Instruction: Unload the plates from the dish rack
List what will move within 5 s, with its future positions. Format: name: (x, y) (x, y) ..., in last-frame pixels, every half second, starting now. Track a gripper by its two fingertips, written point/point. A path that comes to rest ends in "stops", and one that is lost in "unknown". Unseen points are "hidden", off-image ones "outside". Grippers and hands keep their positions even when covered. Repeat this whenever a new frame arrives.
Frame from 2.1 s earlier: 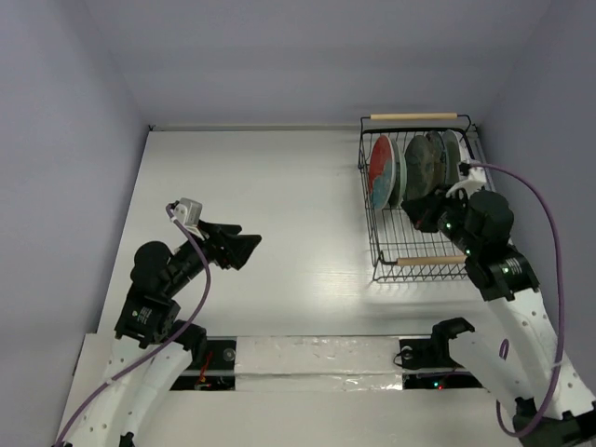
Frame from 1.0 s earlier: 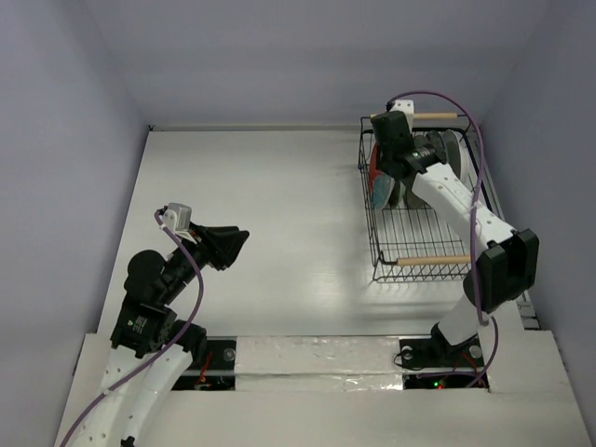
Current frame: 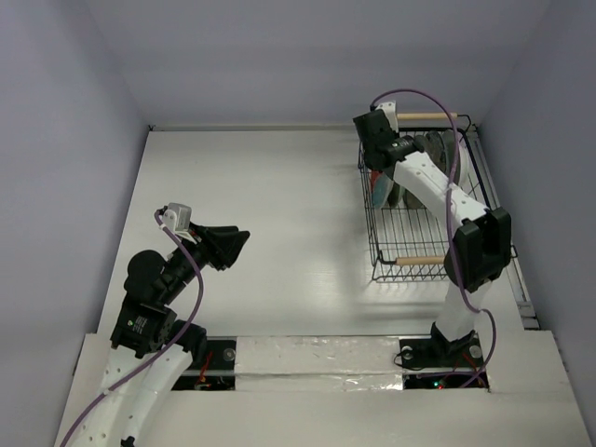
red and teal plate: (383, 172) (369, 151) (274, 173) (250, 210) (251, 213) stops
mint green flower plate: (396, 173) (396, 173) (396, 173) (396, 173) (396, 173) (396, 173) (396, 173) (396, 173) (398, 169) (396, 159) (351, 152)
right gripper: (376, 162)/(383, 161) (378, 151)/(383, 152) (300, 166)/(304, 172) (271, 202)/(275, 207) (266, 206)/(278, 213) (298, 195)/(318, 202) (377, 157)/(397, 162) (383, 167)/(399, 167) (389, 165)/(396, 165) (391, 160)/(398, 161) (371, 165)/(376, 167)

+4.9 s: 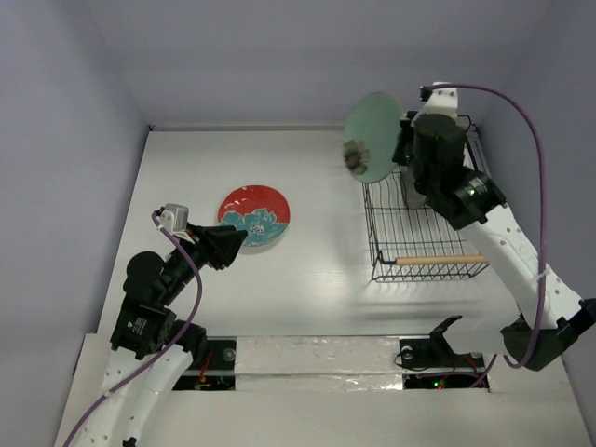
mint green flower plate: (374, 138) (262, 207) (256, 211) (256, 217) stops
grey reindeer plate: (418, 171) (418, 171) (418, 171) (418, 171) (418, 171) (418, 171) (418, 171) (417, 170) (367, 158) (304, 144) (259, 198)
left gripper: (235, 227)/(248, 232) (234, 226)/(247, 232) (233, 226)/(246, 231) (233, 226)/(246, 231) (233, 226)/(244, 231) (233, 225)/(236, 228) (228, 225)/(239, 229) stops
right gripper: (393, 157)/(399, 158) (285, 197)/(289, 201) (280, 204)/(284, 209) (272, 210)/(286, 216) (297, 201)/(307, 205) (408, 170)/(422, 173) (413, 180)/(426, 183) (413, 186)/(419, 187) (372, 176)/(378, 179) (321, 164)/(326, 170) (275, 211)/(279, 215)

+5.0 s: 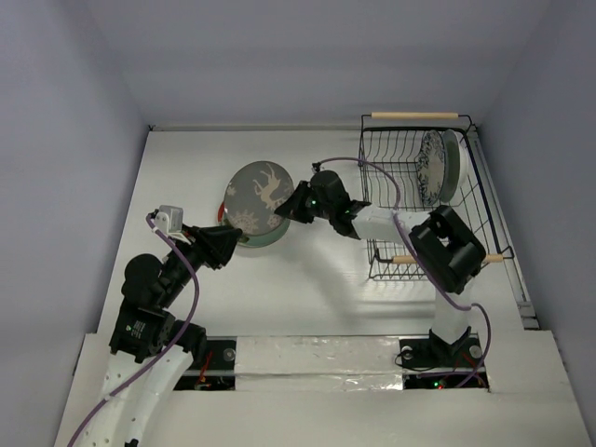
grey reindeer plate: (259, 198) (255, 209) (254, 215) stops
blue floral patterned plate: (432, 170) (432, 170) (432, 170) (432, 170) (432, 170) (432, 169) (429, 165) (421, 147) (333, 136) (270, 176) (261, 194)
black wire dish rack: (427, 197) (427, 197) (427, 197) (427, 197) (427, 197) (427, 197) (426, 196) (418, 192) stops
right gripper: (275, 211)/(279, 215) (268, 221)/(276, 226) (266, 223)/(285, 232) (295, 220)/(304, 226) (398, 177)/(410, 183) (421, 177)/(433, 180) (424, 167)/(430, 168) (424, 165)/(430, 166) (361, 152)/(365, 158) (297, 184)/(303, 189) (285, 201)/(294, 207)

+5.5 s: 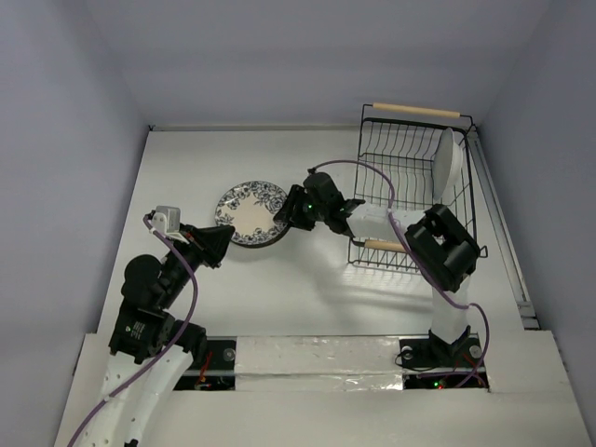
white deep plate: (447, 164) (447, 164) (447, 164) (447, 164) (447, 164) (439, 147) (314, 127) (241, 197) (249, 204) stops
right gripper: (274, 219)/(285, 224) (296, 204)/(301, 209) (426, 160)/(448, 169) (436, 164)/(454, 164) (438, 166)/(445, 166) (431, 164)/(437, 165) (335, 147)/(341, 154) (264, 206)/(269, 210) (269, 213)/(275, 217) (270, 210)/(278, 216) (272, 205)/(291, 213)

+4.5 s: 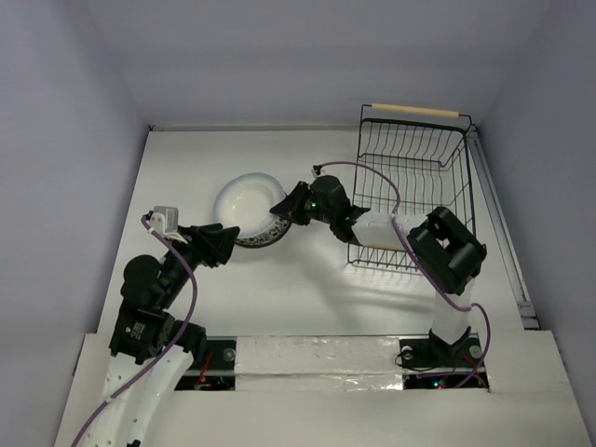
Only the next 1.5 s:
left gripper: (222, 224)/(240, 228) (221, 224)/(242, 229) (217, 221)/(242, 228) (211, 215)/(239, 223)
right gripper: (270, 210)/(277, 216) (272, 205)/(291, 213) (334, 193)/(351, 199) (450, 187)/(456, 190)

